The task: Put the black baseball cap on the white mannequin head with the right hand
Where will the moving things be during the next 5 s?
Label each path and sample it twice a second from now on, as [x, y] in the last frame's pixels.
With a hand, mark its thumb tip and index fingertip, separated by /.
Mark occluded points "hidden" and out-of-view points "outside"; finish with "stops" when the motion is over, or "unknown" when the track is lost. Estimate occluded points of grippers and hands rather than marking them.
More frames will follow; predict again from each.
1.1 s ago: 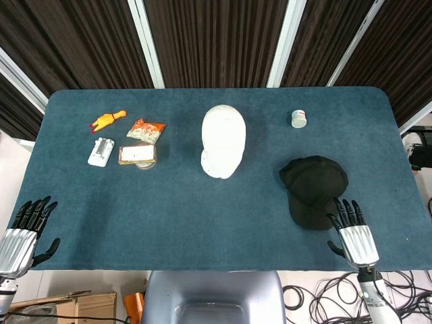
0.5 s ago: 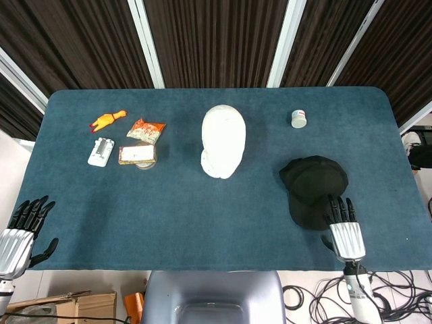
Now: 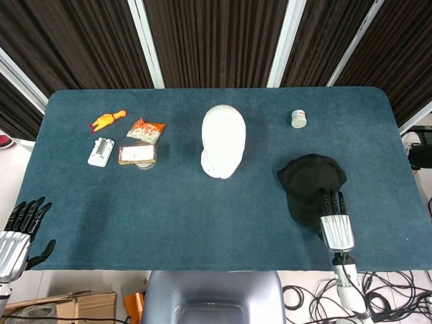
black baseball cap: [312, 189] [311, 178] [311, 159] [310, 154] [315, 149] [328, 130] [300, 78] [246, 89] [233, 112] [229, 130] [227, 140]
right robot hand: [318, 228]/[318, 207] [317, 212]/[320, 192] [320, 187]/[323, 173] [322, 176]/[325, 166] [324, 171]/[327, 161] [341, 153]/[343, 142] [302, 112]/[298, 102] [244, 127]/[235, 119] [230, 151]/[220, 146] [230, 168]/[220, 164] [226, 178]/[213, 167]

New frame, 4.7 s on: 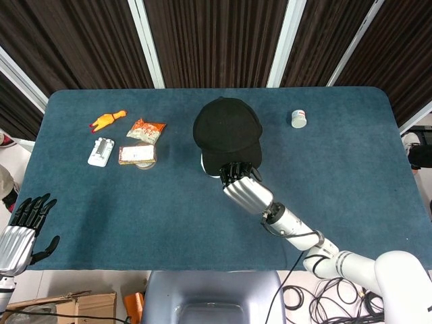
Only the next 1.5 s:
left robot hand: [58, 237]/[56, 200] [59, 237]/[57, 200] [52, 236]/[47, 199] [58, 242]/[56, 205]
right robot hand: [231, 173]/[221, 168] [223, 181]/[208, 167] [259, 193]/[251, 175] [365, 231]/[385, 188]

